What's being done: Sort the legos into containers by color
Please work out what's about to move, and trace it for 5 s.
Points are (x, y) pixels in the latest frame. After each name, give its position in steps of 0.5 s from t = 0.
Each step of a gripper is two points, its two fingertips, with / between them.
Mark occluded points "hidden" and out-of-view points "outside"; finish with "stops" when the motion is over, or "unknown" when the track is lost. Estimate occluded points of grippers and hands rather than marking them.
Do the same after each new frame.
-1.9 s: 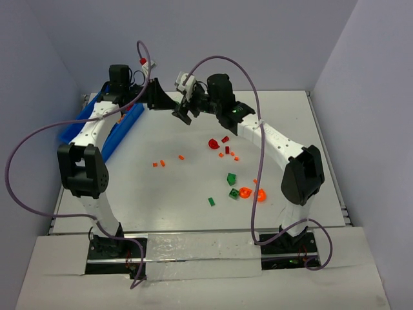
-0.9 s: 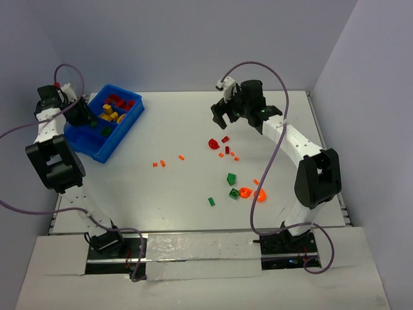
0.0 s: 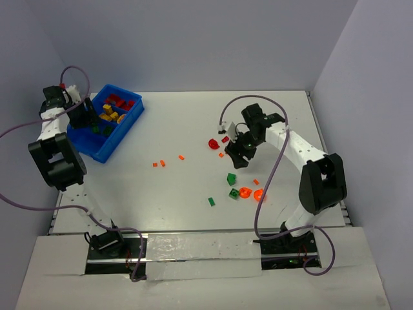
green lego brick: (231, 180) (231, 180) (232, 180) (233, 179) (209, 147) (186, 114) (179, 115) (177, 116) (167, 117) (128, 120) (92, 124)
robot's left gripper: (89, 125)/(101, 121) (89, 123)/(102, 119) (88, 123)/(102, 119) (88, 123)/(101, 119) (114, 113)/(123, 110) (158, 109)/(164, 115) (162, 101)/(172, 121) (173, 105)/(180, 123) (177, 112)/(180, 119) (129, 105)/(134, 109) (91, 130)/(96, 129)
robot's right gripper: (235, 168)/(240, 156) (231, 179)/(239, 171) (230, 181)/(238, 175) (231, 180)/(235, 177) (215, 143)/(218, 140) (183, 110)/(186, 107) (179, 114)/(181, 113) (177, 116)/(179, 115) (176, 116)/(179, 115) (185, 112)/(194, 108) (203, 116)/(216, 111)

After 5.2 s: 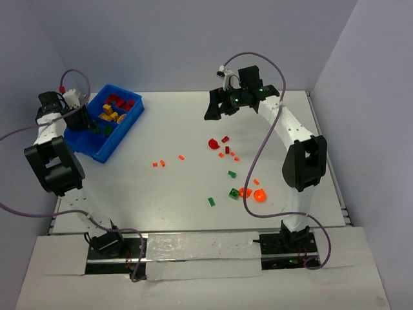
green lego brick: (94, 125) (95, 125) (101, 129) stops
square green lego brick: (234, 193) (234, 193) (234, 193) (234, 193) hidden hidden hidden hidden hidden (203, 142) (184, 110)
robot's left gripper: (90, 127)/(95, 126) (92, 122)/(97, 121) (93, 122)/(104, 121) (93, 121)/(105, 120) (94, 125)/(107, 125) (94, 124)/(107, 125) (94, 124)/(107, 124) (94, 124)/(107, 124) (96, 123)/(108, 123) (132, 110)/(139, 109) (164, 109)/(167, 106)
robot's right gripper: (205, 118)/(218, 112) (208, 118)/(221, 112) (220, 136)/(231, 127) (239, 189)/(239, 172) (236, 198)/(230, 179) (235, 200)/(226, 181) (237, 202)/(228, 185) (238, 200)/(231, 188) (230, 191)/(226, 182) (198, 134)/(200, 125) (182, 117)/(185, 108)

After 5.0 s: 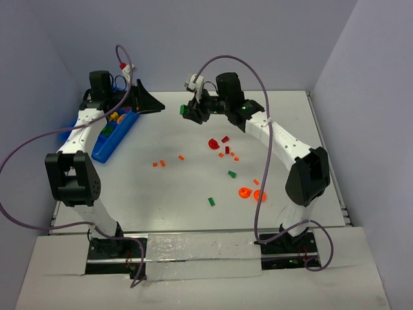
square green lego brick: (184, 110) (180, 111) (176, 112) (174, 112) (115, 110) (93, 116) (95, 126) (101, 128) stops
robot's left gripper: (161, 109)/(165, 106) (174, 110)/(177, 107) (176, 109)/(178, 107) (178, 109)/(179, 108) (132, 103)/(134, 102) (90, 121)/(94, 119) (94, 124)/(100, 122) (93, 126)/(103, 123) (91, 123)/(102, 121) (91, 123)/(102, 120) (100, 109)/(108, 105)
robot's right gripper: (183, 116)/(186, 107) (178, 117)/(182, 108) (178, 116)/(182, 107) (174, 117)/(178, 108) (177, 123)/(188, 103) (200, 125)/(212, 109) (218, 143)/(227, 130) (233, 174)/(240, 162) (232, 177)/(238, 167) (232, 176)/(235, 170) (229, 171)/(230, 167)

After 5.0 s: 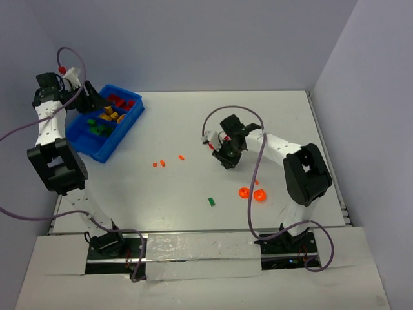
small green lego piece: hidden (190, 116) hidden hidden hidden (136, 103) (105, 112) (98, 124) (102, 132) stops
robot's left gripper: (103, 107)/(110, 103) (161, 116)/(165, 112) (175, 114)/(178, 110) (179, 115)/(181, 112) (181, 115)/(181, 114) (152, 106)/(153, 105) (94, 111)/(96, 110) (96, 125)/(100, 124) (95, 122)/(105, 120) (161, 141)/(163, 149) (201, 183)/(195, 192)
robot's right gripper: (226, 168)/(228, 164) (193, 119)/(195, 115) (186, 126)/(188, 122) (182, 121)/(184, 117) (181, 120)/(183, 116) (183, 134)/(193, 115) (201, 135)/(212, 119) (209, 133)/(222, 118) (221, 132)/(235, 119) (239, 147)/(253, 137) (249, 146)/(265, 142)

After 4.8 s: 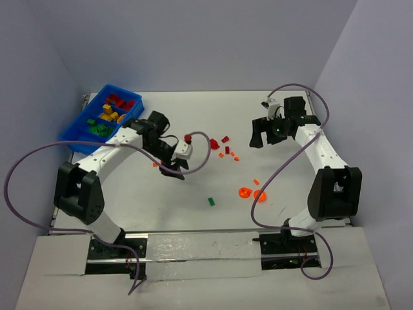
flat green lego piece: (212, 201) (212, 201) hidden hidden hidden (100, 126) (99, 127) hidden hidden hidden (97, 129)
robot's left gripper: (188, 169)/(185, 179) (208, 190)/(202, 198) (218, 201)/(211, 208) (214, 202)/(211, 205) (196, 165)/(195, 168) (103, 114)/(106, 114) (97, 124)/(100, 123) (89, 117)/(105, 115) (177, 96)/(187, 102) (197, 129)/(203, 128) (206, 142)/(210, 140)

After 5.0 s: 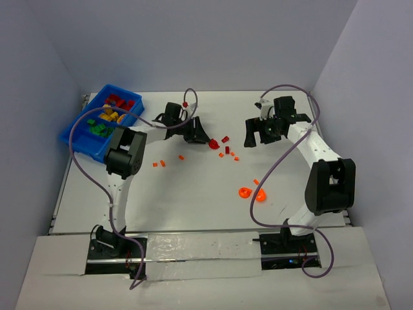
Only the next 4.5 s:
round red lego piece: (214, 143) (215, 144) (214, 144) (210, 142) (180, 117) (136, 92) (122, 94) (122, 102) stops
robot's left gripper: (206, 142)/(210, 140) (211, 148)/(214, 147) (209, 145)/(212, 143) (211, 144)/(211, 144) (186, 122)/(186, 122) (119, 87)/(119, 87) (118, 96)/(118, 96) (117, 102)/(124, 100) (115, 97)/(124, 94) (113, 88)/(124, 85)
robot's right gripper: (245, 145)/(262, 141) (245, 145)/(262, 141) (245, 145)/(262, 141) (245, 145)/(262, 141) (245, 145)/(262, 141) (244, 145)/(261, 141) (244, 145)/(261, 141) (242, 144)/(259, 139) (229, 141)/(246, 135) (219, 138)/(234, 130)

